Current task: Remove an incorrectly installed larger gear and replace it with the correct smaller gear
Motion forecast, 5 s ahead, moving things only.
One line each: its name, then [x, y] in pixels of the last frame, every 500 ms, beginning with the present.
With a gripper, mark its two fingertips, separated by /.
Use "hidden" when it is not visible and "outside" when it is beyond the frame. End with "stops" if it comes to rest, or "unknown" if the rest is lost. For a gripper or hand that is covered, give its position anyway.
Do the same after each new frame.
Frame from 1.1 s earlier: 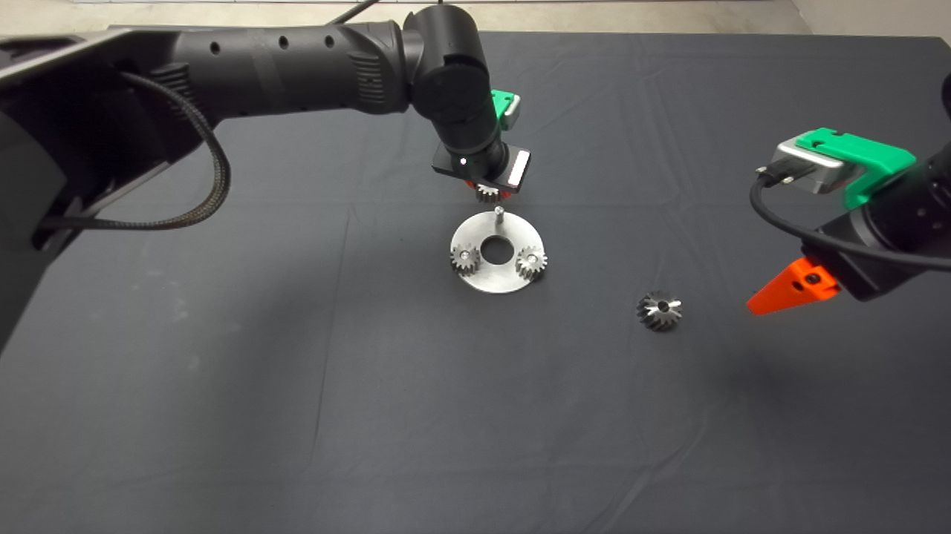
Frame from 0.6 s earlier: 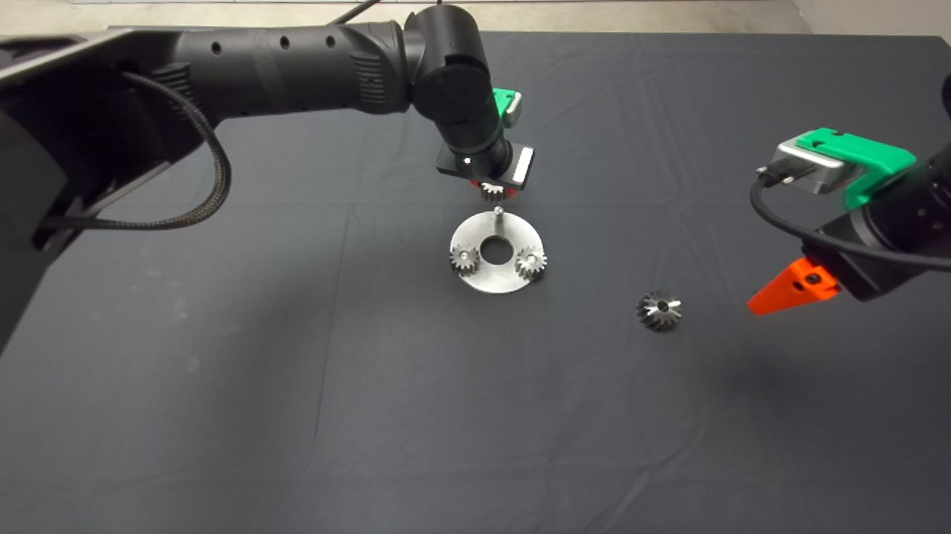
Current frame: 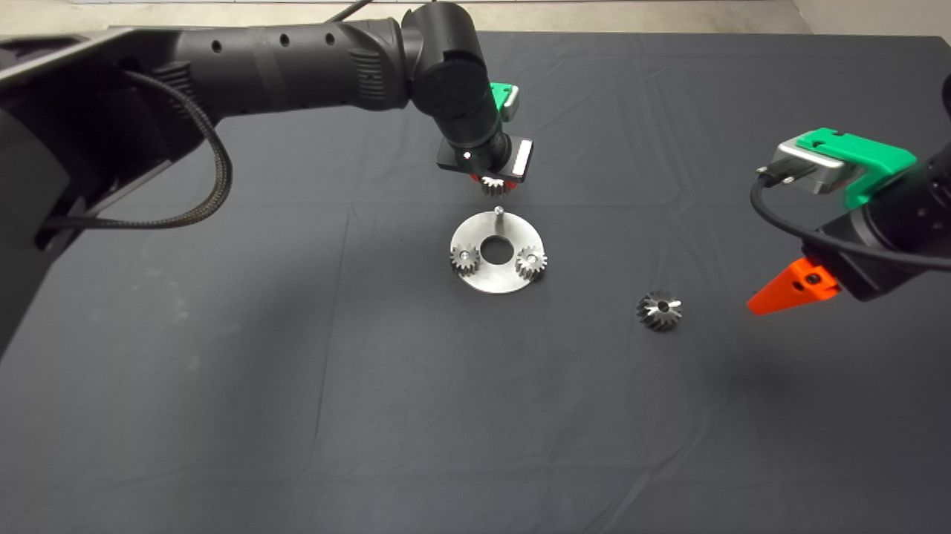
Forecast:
small silver gear: [492, 182] [489, 186] [487, 189] [484, 193] [487, 200] [491, 203] [493, 205] stops
left gripper: [478, 181]/[507, 187] [476, 183]/[503, 189] [474, 185]/[500, 191] [472, 189]/[497, 195] [475, 195]/[500, 201] [479, 198]/[505, 204] [481, 200]/[506, 206] stops

